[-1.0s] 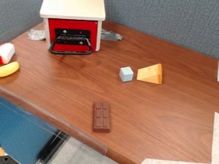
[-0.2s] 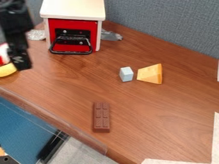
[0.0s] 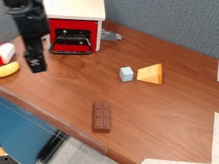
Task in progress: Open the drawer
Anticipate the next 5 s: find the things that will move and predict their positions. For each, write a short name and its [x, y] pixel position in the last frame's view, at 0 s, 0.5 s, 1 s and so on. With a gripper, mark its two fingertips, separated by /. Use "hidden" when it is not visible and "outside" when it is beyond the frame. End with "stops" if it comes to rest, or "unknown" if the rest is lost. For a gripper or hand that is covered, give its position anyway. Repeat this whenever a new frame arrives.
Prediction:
red drawer with black handle: [73, 36] [73, 36] [73, 36] [73, 36] [73, 36] [73, 37] [73, 40] [74, 42] [73, 46] [73, 48] [72, 50]
black robot gripper: [39, 72]/[36, 59] [66, 62]/[64, 51] [78, 58]/[76, 47] [78, 62]/[76, 50] [77, 66]/[76, 53] [77, 69]/[76, 57] [77, 72]/[76, 63] [77, 75]/[76, 69] [76, 80]/[75, 73] [75, 84]/[74, 77] [73, 87]/[73, 80]

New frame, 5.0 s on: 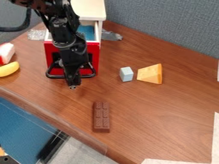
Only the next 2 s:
red drawer with black handle: [72, 50] [72, 51] [72, 52] [73, 53] [74, 55]
black robot gripper: [73, 87]/[73, 80] [73, 90]/[72, 83] [74, 92]/[74, 84] [75, 93]/[75, 86] [74, 93]/[74, 86]

